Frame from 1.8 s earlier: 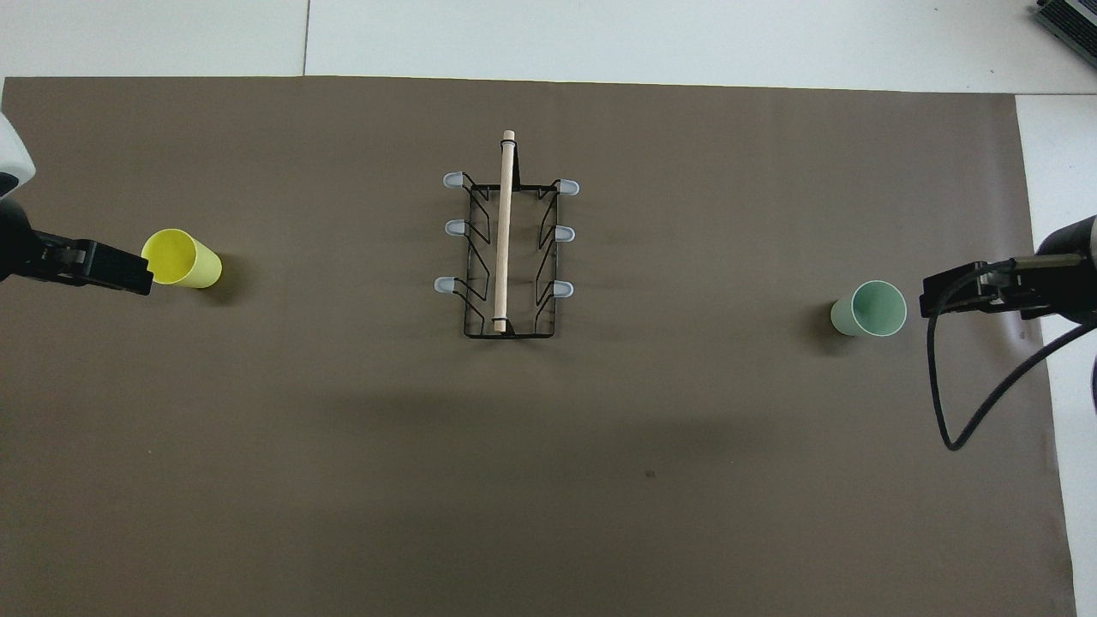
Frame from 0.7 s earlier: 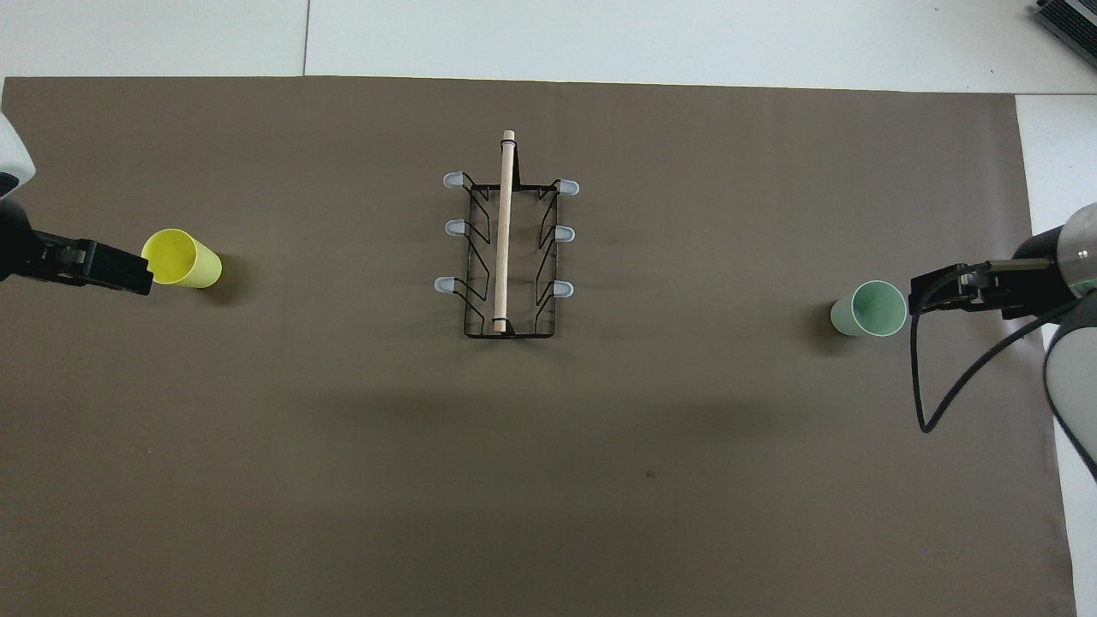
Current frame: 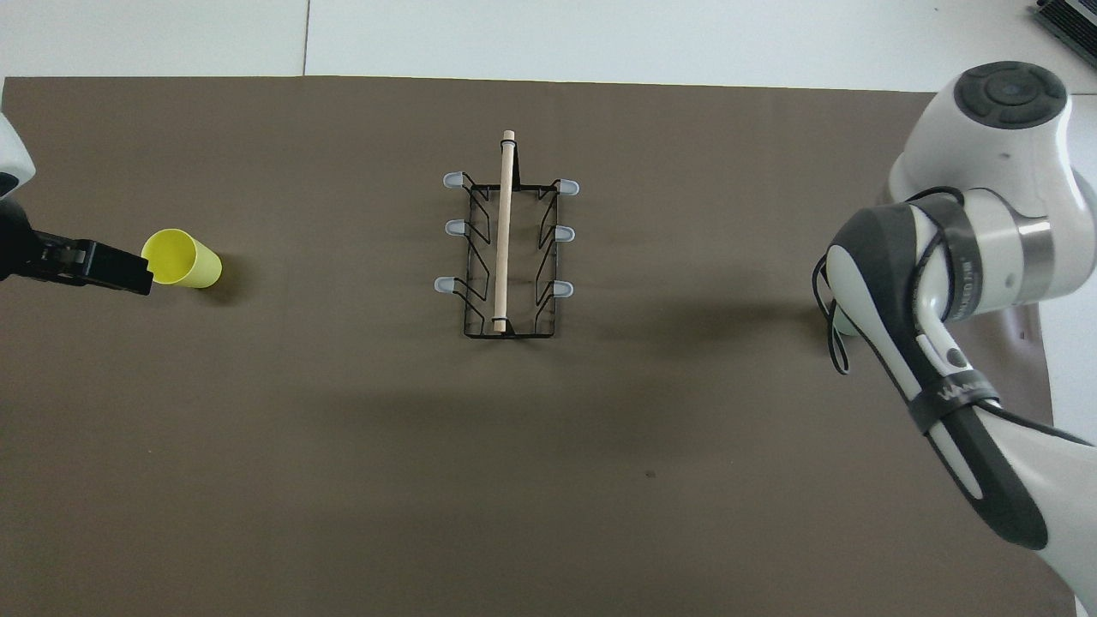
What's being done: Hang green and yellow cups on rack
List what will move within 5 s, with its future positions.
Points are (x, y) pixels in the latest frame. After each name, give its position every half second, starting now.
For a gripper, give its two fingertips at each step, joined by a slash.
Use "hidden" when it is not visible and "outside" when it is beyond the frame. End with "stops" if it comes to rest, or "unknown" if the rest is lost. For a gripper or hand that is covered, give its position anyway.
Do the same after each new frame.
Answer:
robot's right gripper: (910, 257)/(843, 284) (855, 255)/(827, 312) (826, 274)/(830, 334) (827, 278)/(841, 336) (833, 288)/(841, 347) (841, 281)/(850, 339) (852, 274)/(864, 331) (857, 276)/(871, 333) (866, 285)/(876, 326) (858, 268)/(855, 311) (857, 254)/(838, 299)

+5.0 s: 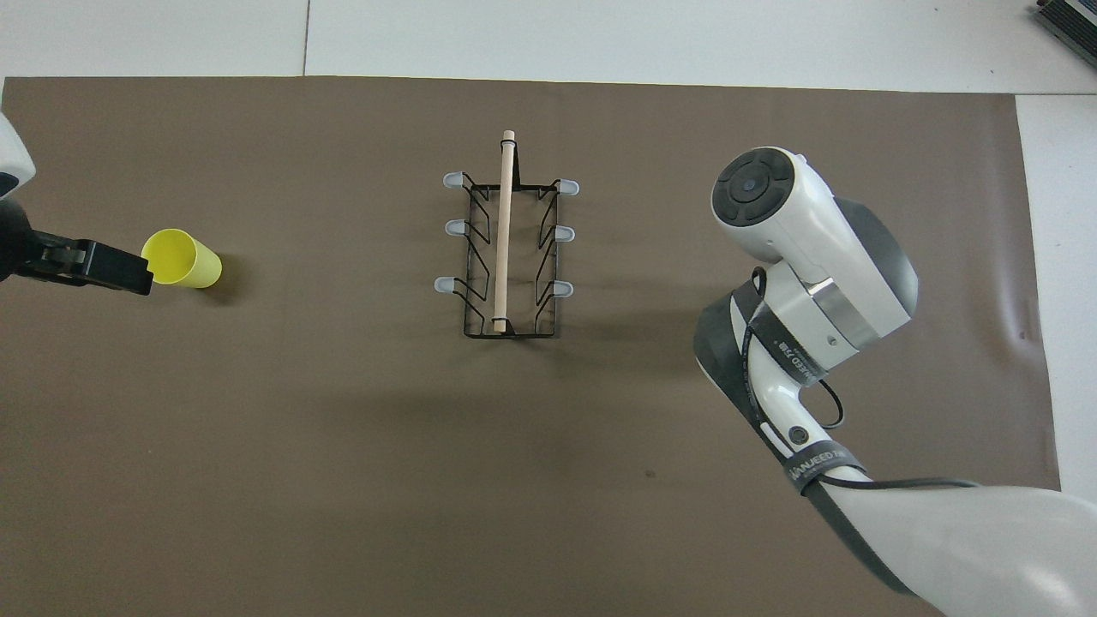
green cup: hidden hidden (756, 230) (712, 214) (645, 204) (612, 213) (604, 236) (593, 247) (569, 258) (559, 267) (555, 274)
robot's left gripper: (140, 281)/(45, 269) (140, 281)/(45, 269) (140, 281)/(45, 269) (140, 281)/(45, 269) (143, 282)/(48, 269) (126, 275)/(29, 263) (96, 213)/(7, 217) (114, 168)/(57, 216) (118, 173)/(92, 235) (103, 187)/(87, 250) (105, 211)/(101, 274)
robot's right gripper: (857, 254)/(836, 299) (823, 241)/(792, 283) (781, 218)/(743, 257) (722, 202)/(686, 240) (655, 191)/(619, 228) (611, 207)/(572, 242) (611, 217)/(573, 253) (595, 227)/(558, 263) (573, 230)/(537, 267) (557, 243)/(522, 280) (557, 250)/(524, 286)

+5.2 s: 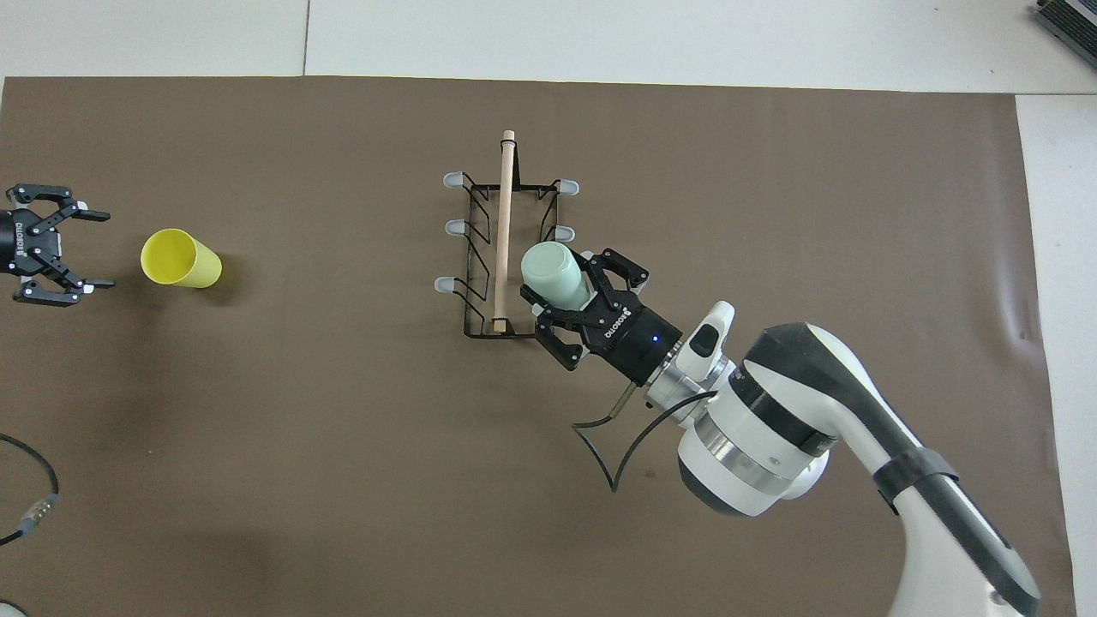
yellow cup: (182, 259) (182, 259) (182, 259) (183, 257) (189, 249) (185, 238) (147, 199) (152, 186) (243, 204) (309, 221) (359, 220)
robot's left gripper: (101, 218)/(108, 280) (129, 245)/(153, 299) (163, 251)/(197, 296) (171, 235)/(213, 275) (185, 230)/(227, 270) (187, 219)/(219, 250) (136, 172)/(171, 211) (151, 155)/(177, 207) (258, 171)/(257, 228) (325, 185)/(305, 236) (378, 197)/(345, 238)
robot's right gripper: (557, 251)/(523, 287) (547, 258)/(516, 295) (548, 258)/(518, 295) (564, 256)/(522, 307) (605, 239)/(553, 290) (671, 225)/(614, 282) (756, 183)/(707, 245) (816, 162)/(773, 229) (882, 173)/(853, 248) (923, 177)/(883, 248) (952, 195)/(890, 249)

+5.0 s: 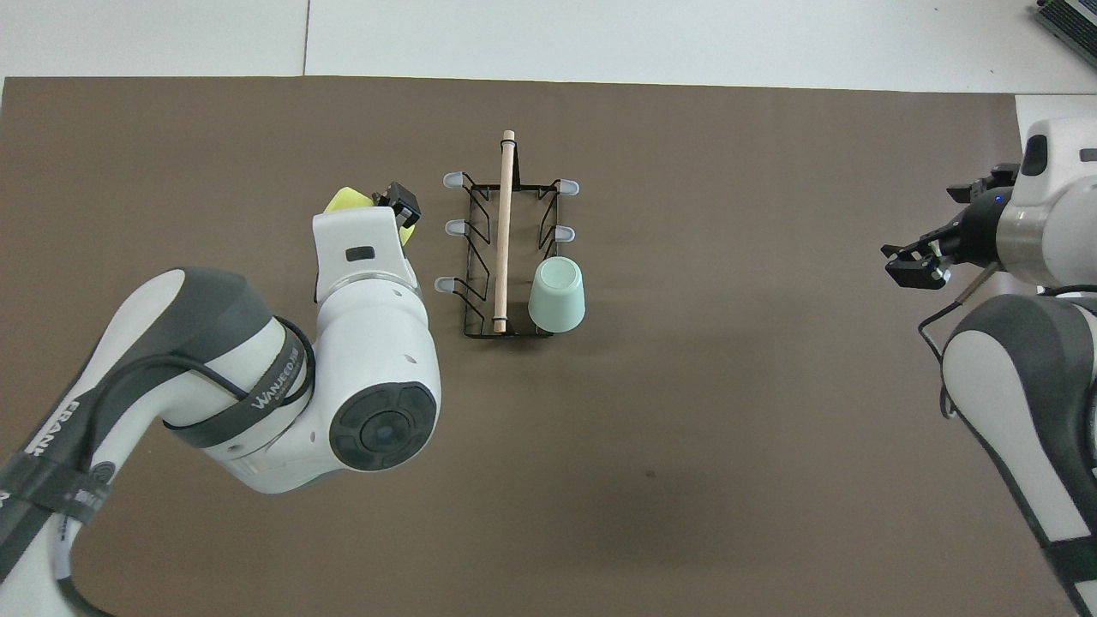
yellow cup: (363, 219) (389, 249) (419, 276) (434, 288) (446, 290) hidden (451, 290) stops
robot's left gripper: (384, 200)/(350, 239) (412, 225)/(373, 258) (439, 253)/(400, 284) (453, 263)/(416, 293) (466, 252)/(414, 297) (437, 225)/(380, 270) (380, 222)/(309, 248) (272, 239)/(192, 246) (192, 248)/(105, 239) (138, 262)/(47, 249) (154, 275)/(62, 265)
robot's right gripper: (952, 200)/(889, 252) (986, 247)/(899, 272) (1043, 305)/(943, 307) (1053, 308)/(956, 304) (1055, 305)/(959, 307) (1040, 310)/(946, 313) (1039, 312)/(944, 311) (1044, 312)/(949, 312) (1051, 312)/(956, 311) (1060, 311)/(965, 308) (1069, 312)/(973, 309)

